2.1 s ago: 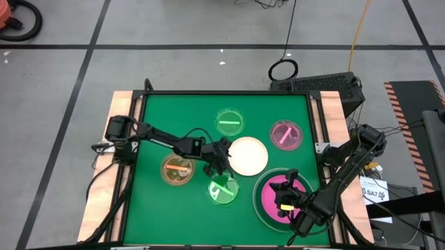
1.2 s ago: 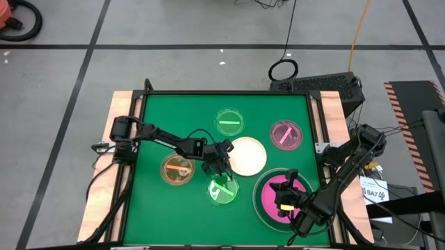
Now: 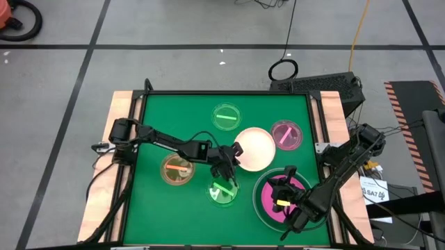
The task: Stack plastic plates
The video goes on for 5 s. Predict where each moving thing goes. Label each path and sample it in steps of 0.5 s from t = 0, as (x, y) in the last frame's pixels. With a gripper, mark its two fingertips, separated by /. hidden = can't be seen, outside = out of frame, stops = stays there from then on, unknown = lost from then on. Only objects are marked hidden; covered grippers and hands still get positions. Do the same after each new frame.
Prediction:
cream plastic plate: (254, 149) (259, 157) (258, 162) (257, 166) stops
robot's left gripper: (240, 164)/(239, 164) (244, 171)/(244, 171) (243, 178)/(243, 178) (241, 182)/(241, 182) stops
robot's right gripper: (266, 179)/(266, 178) (269, 187)/(269, 187) (273, 192)/(273, 192) (269, 192)/(269, 185) (267, 189)/(266, 182) (267, 188)/(266, 185) (266, 189)/(266, 185) (267, 189)/(266, 185) (267, 189)/(266, 186) (267, 188)/(265, 183) (267, 187)/(267, 186)

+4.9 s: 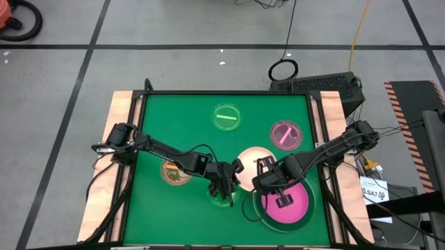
cream plastic plate: (257, 169) (257, 170) (259, 171) (267, 172) (276, 179) (284, 186) (286, 191) (285, 193) (285, 197) stops
robot's left gripper: (240, 183)/(240, 184) (240, 183)/(240, 184) (244, 181)/(243, 183) (251, 181)/(247, 190) (252, 178)/(249, 188) (249, 174)/(247, 184) (249, 174)/(246, 184) (248, 174)/(245, 184) (248, 174)/(245, 184) (247, 174)/(244, 183) (240, 177)/(237, 186)
robot's right gripper: (267, 187)/(266, 185) (267, 187)/(267, 186) (268, 186)/(268, 186) (273, 190)/(273, 190) (284, 201)/(284, 201) (290, 211)/(290, 211) (289, 215)/(289, 215) (286, 216)/(286, 216) (287, 219)/(287, 215) (284, 215)/(284, 211) (273, 202)/(273, 198)

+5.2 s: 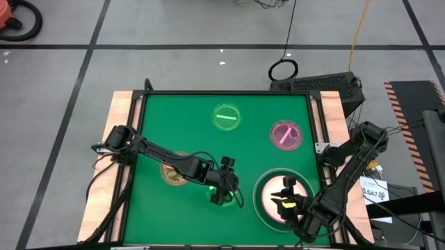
robot's left gripper: (237, 178)/(234, 187) (223, 171)/(221, 179) (212, 165)/(210, 173) (197, 162)/(198, 171) (191, 171)/(193, 180) (188, 180)/(190, 188) (185, 180)/(187, 188) (183, 181)/(185, 186) (182, 182)/(182, 184) stops
robot's right gripper: (270, 199)/(270, 195) (269, 194)/(269, 190) (269, 190)/(270, 186) (269, 185)/(269, 182) (267, 186)/(268, 182) (266, 188)/(266, 184) stops

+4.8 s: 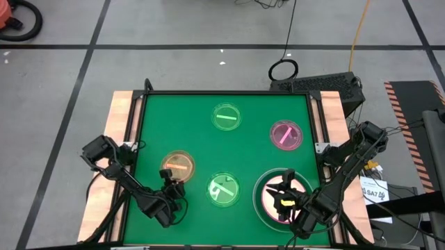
translucent orange plate: (177, 167) (184, 165) (209, 165) (237, 181) (257, 194) (271, 204) (284, 202) stops
robot's left gripper: (183, 182)/(183, 182) (187, 181)/(187, 181) (208, 182)/(208, 182) (234, 201)/(234, 201) (244, 207)/(243, 207) (255, 217)/(255, 217) (271, 220)/(271, 220) (275, 211)/(274, 211) (279, 206)/(276, 211) (253, 198)/(252, 199) (234, 177)/(234, 177)
robot's right gripper: (265, 189)/(266, 185) (264, 190)/(265, 186) (262, 196)/(263, 192) (270, 203)/(270, 199) (283, 202)/(283, 198) (301, 191)/(301, 187) (301, 188)/(301, 184) (301, 189)/(301, 184) (300, 190)/(300, 186) (292, 182)/(292, 178) (287, 182)/(288, 178)

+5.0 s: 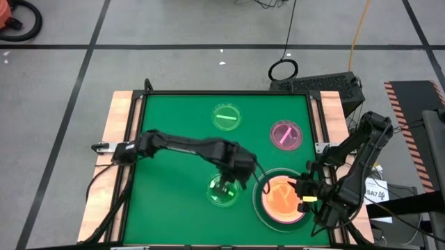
translucent green plate: (226, 117) (226, 117) (226, 117) (226, 117) (226, 117) (226, 117) (226, 117) (226, 117) (231, 116) (236, 126) (245, 142)
robot's left gripper: (234, 179)/(234, 179) (217, 164)/(217, 164) (208, 154)/(208, 154) (206, 154)/(206, 154) (208, 149)/(208, 149) (209, 149)/(209, 149) (209, 149)/(209, 149) (209, 149)/(209, 149) (209, 149)/(209, 149) (209, 149)/(209, 149) (209, 155)/(209, 156)
robot's right gripper: (288, 182)/(288, 178) (282, 178)/(283, 174) (263, 159)/(264, 155) (241, 147)/(242, 143) (236, 132)/(236, 129) (231, 129)/(231, 126) (231, 130)/(230, 123) (232, 127)/(232, 123) (233, 127)/(233, 126) (237, 137)/(237, 137) (248, 156)/(248, 156)

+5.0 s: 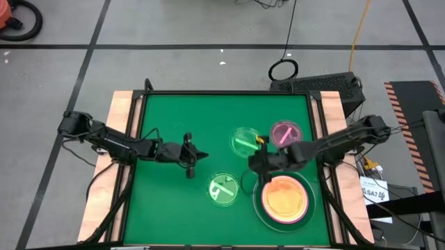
translucent green plate: (245, 142) (256, 167) (271, 188) (282, 197) stops
robot's left gripper: (209, 155)/(209, 156) (208, 168)/(208, 169) (207, 172)/(207, 172) (209, 181)/(209, 182) (220, 187)/(220, 188) stops
robot's right gripper: (248, 156)/(248, 156) (259, 183)/(259, 183) (277, 206)/(277, 206) (290, 216)/(290, 216) (289, 216)/(289, 214) (287, 217)/(287, 211) (282, 199)/(284, 192) (272, 166)/(273, 160) (275, 150)/(278, 146) (272, 147)/(277, 141) (271, 147)/(275, 141)

